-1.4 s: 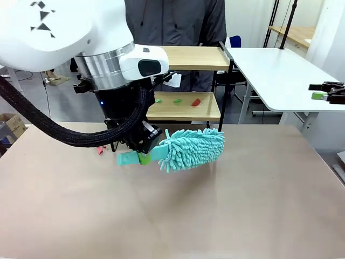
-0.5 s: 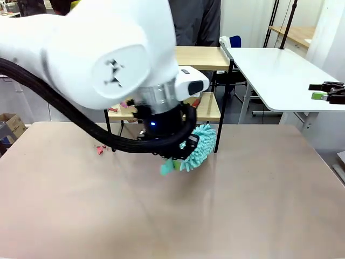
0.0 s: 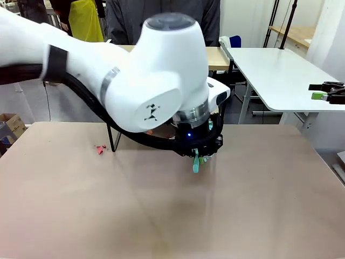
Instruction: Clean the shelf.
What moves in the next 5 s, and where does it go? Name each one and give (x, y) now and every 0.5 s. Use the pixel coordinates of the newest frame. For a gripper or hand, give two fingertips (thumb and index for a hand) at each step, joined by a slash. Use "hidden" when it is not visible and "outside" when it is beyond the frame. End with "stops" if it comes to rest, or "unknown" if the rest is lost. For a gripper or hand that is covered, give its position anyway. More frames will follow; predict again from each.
teal microfiber duster: (201, 145) (202, 144) (204, 144) (194, 147) (168, 156) (144, 160) (122, 159) (132, 151) (147, 146) (152, 153) (107, 155)
orange paper scrap: (149, 133) (149, 133) (149, 133) (149, 133) hidden hidden hidden hidden hidden (126, 131) (126, 131)
robot's left gripper: (201, 161)/(197, 161) (202, 162)/(198, 162) (210, 167)/(206, 167) (210, 168)/(206, 168) (179, 181)/(175, 181) (134, 188)/(130, 188) (118, 183)/(114, 183) (131, 171)/(127, 171) (137, 166)/(133, 166) (123, 176)/(120, 175) (53, 178)/(51, 174)

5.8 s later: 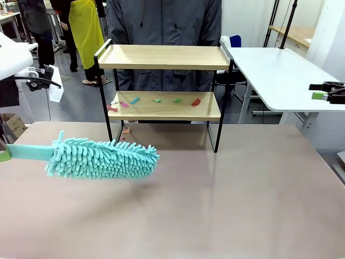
teal microfiber duster: (79, 158) (78, 157) (78, 157) (78, 157) (78, 157) (78, 157) (81, 156) (89, 152) (121, 140) (157, 119) (179, 108)
person's hand: outside outside (184, 91)/(187, 96) (160, 87)/(162, 94) (149, 87)/(150, 94) (148, 90)/(150, 97) (148, 92)/(150, 98) (148, 92)/(150, 98) (154, 79)/(156, 84) outside outside
robot's left gripper: (4, 158)/(4, 154) (4, 158)/(4, 154) (4, 158)/(4, 154) (4, 158)/(4, 154) (4, 158)/(4, 154) (4, 158)/(4, 154) (4, 158)/(4, 154) (9, 158)/(9, 153) (63, 154)/(61, 152) (125, 139)/(121, 139) (173, 119)/(167, 120)

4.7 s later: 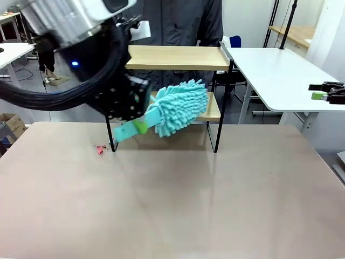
teal microfiber duster: (167, 110) (186, 107) (205, 105) (211, 113) (211, 114) (191, 110) (160, 107) (127, 106) (117, 104) (130, 100) (142, 100)
red paper scrap: hidden hidden hidden hidden hidden hidden hidden (116, 125) (121, 127) (125, 128) (125, 128)
green paper scrap: hidden hidden hidden (177, 101) (177, 101) hidden hidden (118, 136) (124, 141) (128, 144) (128, 144)
green paper scrap: hidden hidden (157, 101) (157, 101) (157, 101) hidden hidden (106, 132) stops
blue paper scrap: hidden hidden (135, 100) hidden hidden hidden hidden (101, 132) stops
pink paper scrap: hidden hidden (124, 105) (124, 105) (124, 105) (124, 105) hidden (101, 142) stops
white paper scrap: hidden hidden (114, 102) (114, 102) (114, 102) (114, 102) hidden (120, 142) stops
pinkish-red paper scrap: hidden hidden (112, 109) (112, 109) (112, 109) (112, 109) (112, 109) (107, 130) (103, 144) stops
robot's left gripper: (144, 130)/(139, 130) (188, 118)/(183, 119) (209, 118)/(204, 118) (213, 135)/(208, 135) (213, 136)/(208, 136) (198, 132)/(194, 132) (164, 128)/(159, 128) (117, 126)/(113, 126) (104, 119)/(100, 118) (117, 118)/(113, 117) (120, 118)/(116, 117)

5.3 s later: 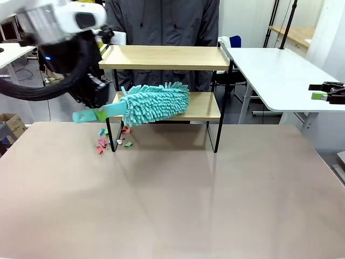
teal microfiber duster: (140, 105) (103, 137) (78, 155) (78, 157) (82, 152) (95, 147) (143, 148) (164, 144) stops
robot's left gripper: (101, 119)/(98, 117) (47, 138)/(46, 137) outside outside outside (22, 141)/(22, 139) (74, 153)/(75, 151) (94, 153)/(95, 150) stops
robot's right gripper: (309, 88)/(313, 95) (309, 88)/(313, 95) (309, 88)/(313, 95) (309, 88)/(313, 95) (309, 88)/(313, 95) (302, 73)/(314, 79) (282, 60)/(306, 62) (258, 89)/(275, 96) (257, 91)/(273, 99) (249, 127)/(258, 139) (236, 124)/(243, 136)

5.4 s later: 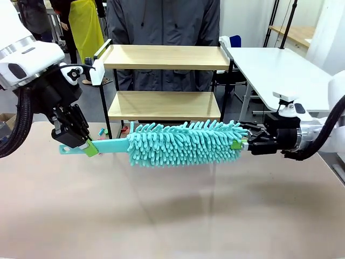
teal microfiber duster: (163, 145) (163, 146) (163, 146) (162, 146) (162, 147) (162, 148) (162, 148) (164, 143) (175, 98) (216, 31) (279, 14)
robot's left gripper: (94, 153)/(95, 150) (94, 153)/(94, 150) (93, 153)/(94, 150) (93, 153)/(94, 150) (90, 159)/(94, 144) (82, 143)/(87, 125) (28, 120)/(44, 102) (3, 125)/(24, 105) stops
robot's right gripper: (221, 130)/(229, 143) (208, 136)/(217, 149) (205, 141)/(207, 144) (205, 142)/(207, 146) (206, 145)/(208, 148) (206, 145)/(208, 147) (206, 145)/(208, 147) (206, 145)/(208, 147) (220, 98)/(222, 101) (265, 16)/(264, 18) (336, 10)/(333, 10)

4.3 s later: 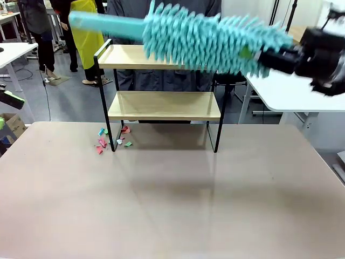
teal microfiber duster: (191, 38) (254, 21) (305, 16) (308, 62) (309, 81) (308, 84) (308, 84) stops
robot's right gripper: (242, 41)/(243, 43) (308, 7)/(305, 7) outside (340, 76)/(336, 76) (329, 94)/(325, 94) (330, 93)/(326, 94) (329, 93)/(326, 93) (329, 93)/(325, 93) (334, 94)/(322, 94) (334, 93)/(320, 93) outside

